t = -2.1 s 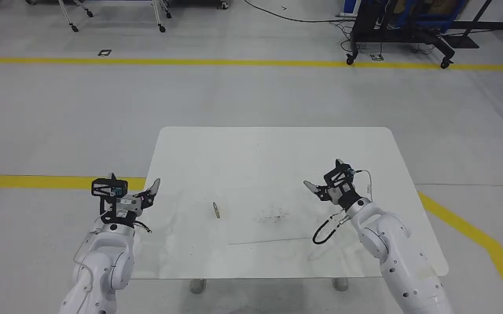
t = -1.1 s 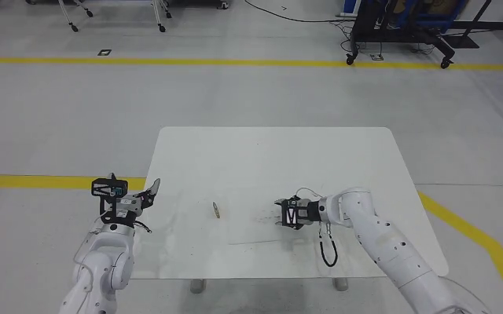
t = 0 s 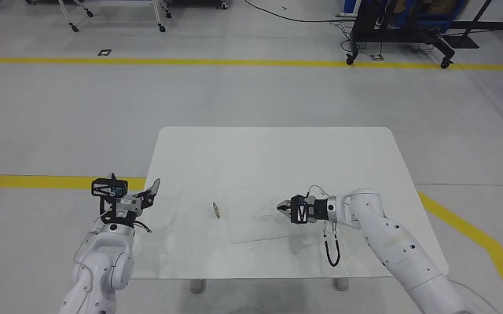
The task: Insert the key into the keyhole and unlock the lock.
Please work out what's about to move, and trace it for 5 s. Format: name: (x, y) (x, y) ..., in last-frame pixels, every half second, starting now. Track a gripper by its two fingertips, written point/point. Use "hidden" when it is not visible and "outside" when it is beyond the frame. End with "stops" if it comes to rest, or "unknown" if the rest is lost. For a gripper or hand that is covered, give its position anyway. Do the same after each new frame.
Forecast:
small metal key: (281, 209) (281, 197) (274, 189) (254, 183) (253, 179) (251, 178) (250, 177) (251, 183) (251, 192) stops
robot's left gripper: (114, 174)/(165, 180) (114, 174)/(165, 180) (151, 169)/(190, 183) (236, 169)/(239, 195) (247, 173)/(248, 188) (250, 176)/(250, 183) (249, 177)/(249, 178) (252, 182)/(252, 183) (254, 193)/(254, 193) stops
robot's right gripper: (277, 210)/(277, 209) (280, 190)/(281, 190) (277, 188)/(277, 188) (258, 178)/(258, 177) (251, 177)/(251, 177) (254, 172)/(254, 172) (252, 176)/(252, 175) (256, 194)/(257, 169) (258, 210)/(259, 189) (256, 201)/(257, 191) (254, 197)/(255, 194)

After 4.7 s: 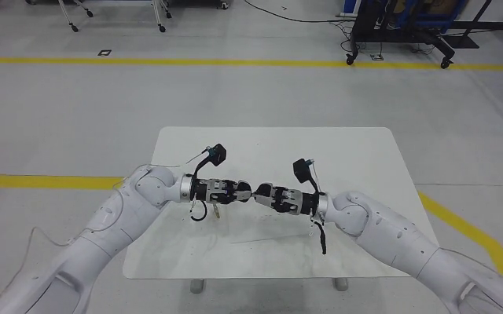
small metal key: (251, 195) (253, 196) (264, 197) (293, 191) (306, 185) (309, 184) stops
robot's left gripper: (253, 195)/(253, 196) (254, 197)/(254, 197) (249, 183)/(250, 195) (213, 171)/(239, 200) (200, 200)/(230, 219) (213, 201)/(225, 208) (218, 205)/(219, 206) (215, 205)/(217, 206) (207, 202)/(225, 213) (213, 207)/(214, 208) (218, 201)/(218, 201)
robot's right gripper: (255, 200)/(256, 192) (253, 196)/(253, 196) (261, 198)/(261, 198) (300, 192)/(300, 192) (311, 187)/(311, 186) stops

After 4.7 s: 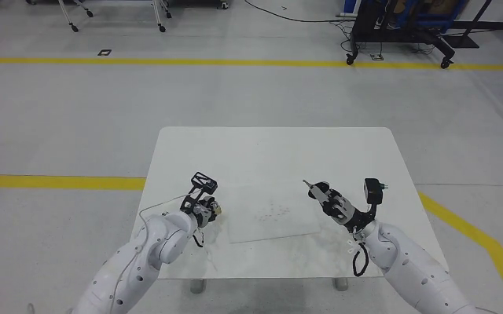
small metal key: (309, 184) (309, 181) (310, 171) (301, 144) (294, 134) (278, 138) (261, 145) (257, 146) (264, 159) (260, 166) (258, 172)
brass padlock: (216, 208) (220, 205) (220, 194) (234, 188) (239, 190) (238, 187) (235, 182) (233, 179) (248, 168) (248, 165) (248, 164)
robot's left gripper: (217, 204)/(217, 204) (219, 199)/(220, 199) (222, 188)/(222, 188) (237, 182)/(237, 182) (244, 186)/(244, 186) (241, 181)/(241, 181) (247, 176)/(246, 175) (244, 173)/(244, 173) (257, 163)/(257, 162) stops
robot's right gripper: (311, 187)/(311, 186) (310, 187)/(310, 187) (312, 173)/(312, 173) (302, 145)/(302, 145) (297, 138)/(297, 138) (283, 129)/(283, 129) (259, 145)/(259, 145) (259, 147)/(259, 147) (265, 159)/(266, 159) (263, 167)/(263, 167) (257, 175)/(257, 175)

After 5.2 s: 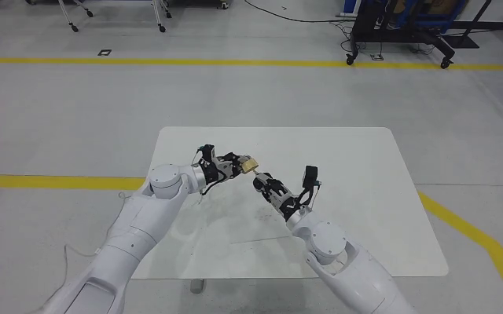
robot's right gripper: (257, 174)/(257, 174) (258, 174)/(258, 174) (260, 173)/(260, 174) (259, 174)/(259, 174) (260, 175)/(260, 176) (260, 175)/(260, 175) (259, 174)/(259, 175) (260, 171)/(260, 171) (257, 163)/(260, 177) (261, 158)/(260, 186) (258, 174)/(255, 181)

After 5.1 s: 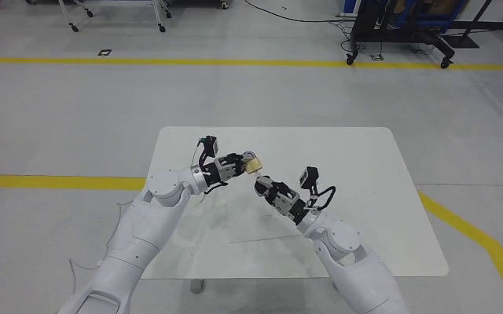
small metal key: (258, 172) (257, 173) (257, 175) (259, 176) (261, 179) (261, 180) (259, 180) (259, 180) (263, 178) (269, 179) (276, 182)
brass padlock: (252, 162) (252, 162) (253, 164) (254, 165) (257, 168) (257, 169) (255, 169) (256, 169) (260, 168) (265, 169) (273, 172)
robot's left gripper: (257, 155)/(257, 155) (259, 156)/(259, 156) (259, 157)/(259, 157) (259, 157)/(259, 157) (262, 159)/(262, 159) (264, 162)/(264, 162) (261, 159)/(261, 159) (262, 159)/(262, 159) (262, 160)/(262, 160) (260, 173)/(265, 159) (256, 176)/(265, 158)
robot's right gripper: (258, 177)/(257, 178) (259, 176)/(258, 177) (258, 174)/(256, 180) (259, 174)/(256, 181) (258, 176)/(258, 176) (264, 182)/(264, 182) (262, 174)/(253, 189) (261, 170)/(256, 181) (261, 173)/(261, 174) (271, 175)/(271, 176) (276, 178)/(275, 178)

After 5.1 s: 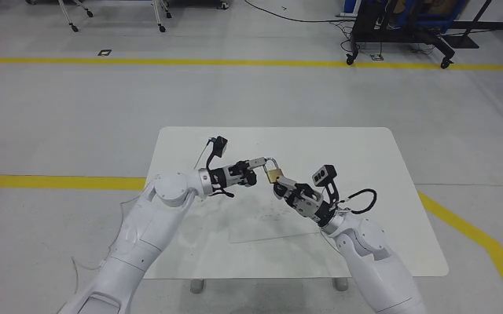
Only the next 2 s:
small metal key: (277, 182) (275, 190) (272, 200) (259, 210) (249, 215)
brass padlock: (273, 172) (273, 181) (271, 192) (260, 202) (252, 207)
robot's left gripper: (256, 176)/(265, 159) (252, 166)/(253, 147) (247, 164)/(247, 146) stops
robot's right gripper: (276, 178)/(276, 179) (277, 184)/(277, 185) (271, 195)/(272, 196) (259, 200)/(269, 213) (292, 181)/(293, 199)

